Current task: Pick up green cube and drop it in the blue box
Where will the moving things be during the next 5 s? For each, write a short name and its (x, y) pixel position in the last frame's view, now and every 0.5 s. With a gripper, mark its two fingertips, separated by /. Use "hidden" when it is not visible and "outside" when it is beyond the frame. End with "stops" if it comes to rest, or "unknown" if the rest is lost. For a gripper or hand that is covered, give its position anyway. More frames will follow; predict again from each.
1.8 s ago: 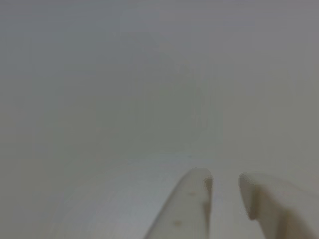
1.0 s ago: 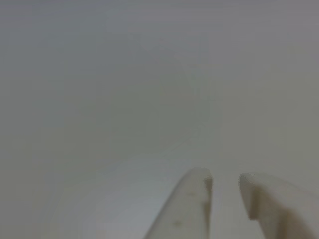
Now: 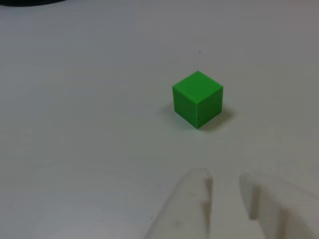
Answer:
green cube: (198, 99) (197, 99) (195, 114) (194, 129) (190, 135) (185, 140) (185, 151) (168, 177) (166, 155) (164, 133) (169, 135)

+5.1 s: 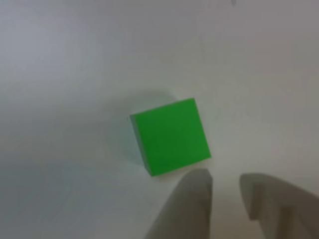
green cube: (170, 136) (177, 146) (179, 147) (187, 143) (187, 143) (184, 141) (213, 142) (241, 143) (274, 144) (282, 164) (275, 166)
white robot gripper: (204, 171)/(244, 176) (204, 171)/(244, 176) (204, 171)/(289, 171) (204, 171)/(301, 170) (204, 171)/(318, 172) stops

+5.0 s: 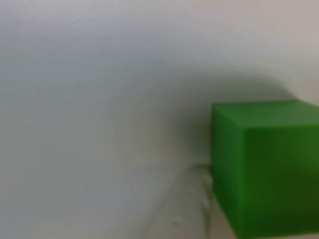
green cube: (275, 166) (267, 188) (264, 197) stops
white robot gripper: (204, 171)/(318, 172) (204, 171)/(318, 172) (204, 171)/(318, 171) (204, 171)/(318, 171) (204, 171)/(313, 171) (204, 171)/(302, 171) (203, 171)/(294, 171) stops

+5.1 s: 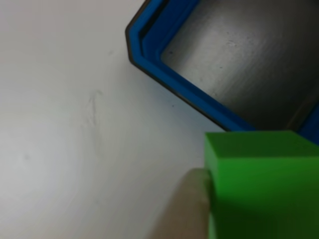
green cube: (265, 196) (265, 196) (265, 196) (265, 196) (265, 196) (265, 196) (190, 153) (187, 158) (152, 215) hidden (158, 160)
white robot gripper: (203, 171)/(294, 171) (203, 171)/(294, 171) (203, 171)/(294, 171) (203, 171)/(294, 171) (203, 171)/(294, 171) (203, 171)/(294, 171) (204, 171)/(313, 170) (204, 171)/(313, 170) (204, 170)/(318, 170) stops

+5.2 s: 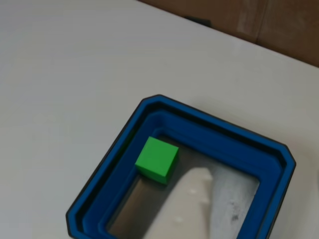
green cube: (158, 160) (156, 102) (156, 71) (157, 49) (159, 33) (161, 16) (177, 63) hidden hidden hidden hidden
white robot gripper: (204, 171)/(318, 170) (204, 171)/(318, 170) (204, 171)/(310, 170) (204, 171)/(294, 171) (204, 171)/(272, 173) (204, 171)/(251, 175) stops

